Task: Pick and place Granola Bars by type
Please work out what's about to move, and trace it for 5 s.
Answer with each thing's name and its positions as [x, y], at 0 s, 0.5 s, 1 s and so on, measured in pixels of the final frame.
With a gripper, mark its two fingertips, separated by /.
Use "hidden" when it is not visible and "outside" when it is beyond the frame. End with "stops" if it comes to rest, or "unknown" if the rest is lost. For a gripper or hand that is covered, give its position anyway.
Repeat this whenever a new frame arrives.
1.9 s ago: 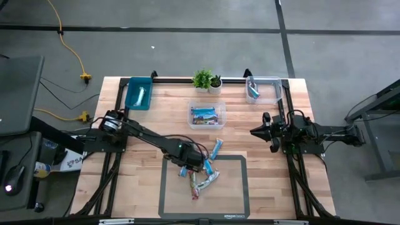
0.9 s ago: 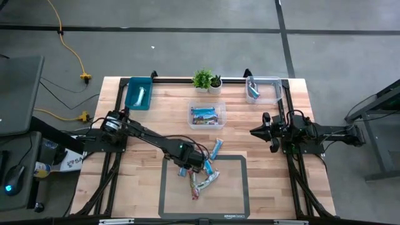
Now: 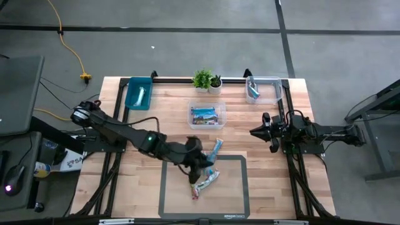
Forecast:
blue granola bar: [209, 163] [216, 161] [194, 129] [144, 68] [125, 58] [135, 72] [142, 83] [141, 89] [142, 94] [144, 96] [145, 97]
robot's left gripper: [213, 161]/[213, 163] [221, 162]/[221, 164] [200, 126]/[200, 129] [144, 63]/[147, 64] [126, 54]/[128, 55] [136, 64]/[138, 64] [141, 76]/[143, 76] [139, 82]/[141, 82] [141, 90]/[142, 90] [143, 94]/[145, 94] [144, 95]/[148, 95]

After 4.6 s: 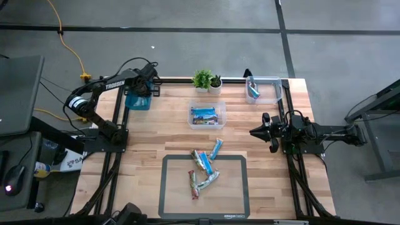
robot's left gripper: [144, 94]/[146, 94] [143, 95]/[149, 95] [143, 89]/[149, 89] [160, 93]/[165, 94] [172, 114]/[175, 118] [173, 127]/[177, 130] [185, 148]/[187, 155] [193, 150]/[190, 158] [194, 152]/[189, 158] [194, 155]/[189, 159] [199, 150]/[194, 154]

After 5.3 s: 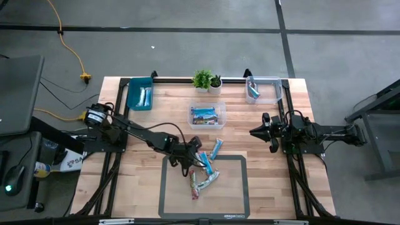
green and tan granola bar: [199, 159] [199, 159] [199, 159] [199, 161] [198, 161] [197, 163] [199, 163] [208, 165] [222, 160] [240, 145] [232, 107]
robot's left gripper: [198, 151]/[192, 155] [199, 153]/[191, 158] [200, 152]/[192, 157] [199, 150]/[192, 155] [196, 152]/[192, 156] [194, 153]/[193, 155] [194, 153]/[193, 154] [203, 155]/[202, 156] [218, 160]/[217, 162] [238, 149]/[237, 150] [238, 121]/[238, 122]

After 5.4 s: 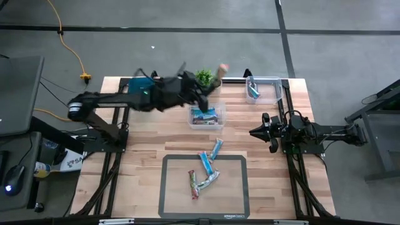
green and tan granola bar: [219, 76] [160, 54] hidden hidden hidden hidden hidden hidden [144, 95] stops
robot's left gripper: [215, 86]/[216, 87] [157, 64]/[158, 64] [134, 81]/[135, 81] [139, 95]/[140, 94] [140, 96]/[141, 96] [142, 100]/[143, 100] [142, 100]/[146, 100] [141, 100]/[149, 99] [142, 95]/[151, 94] [156, 84]/[162, 83] [163, 90]/[168, 91]

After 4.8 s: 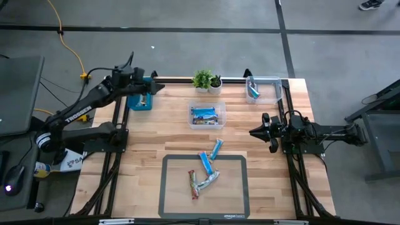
robot's left gripper: [159, 85]/[165, 86] [168, 92]/[173, 94] [173, 89]/[176, 92] [192, 95]/[195, 100] [208, 115]/[213, 120] [209, 128]/[217, 133] [212, 138]/[220, 142] [211, 142]/[219, 147] [210, 146]/[218, 152] stops

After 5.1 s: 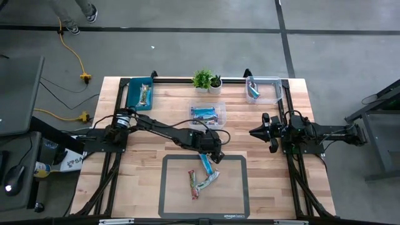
blue granola bar: hidden hidden hidden hidden [242, 157] [244, 149] [237, 125] [213, 97] [187, 75] [165, 57] [149, 35]
robot's left gripper: [212, 145]/[218, 152] [211, 148]/[217, 155] [211, 150]/[217, 156] [215, 154]/[217, 156] [235, 161]/[235, 164] [241, 151]/[241, 155] [236, 130]/[236, 134] [211, 100]/[212, 104] [178, 70]/[181, 73] [158, 59]/[162, 62] [145, 42]/[149, 44]

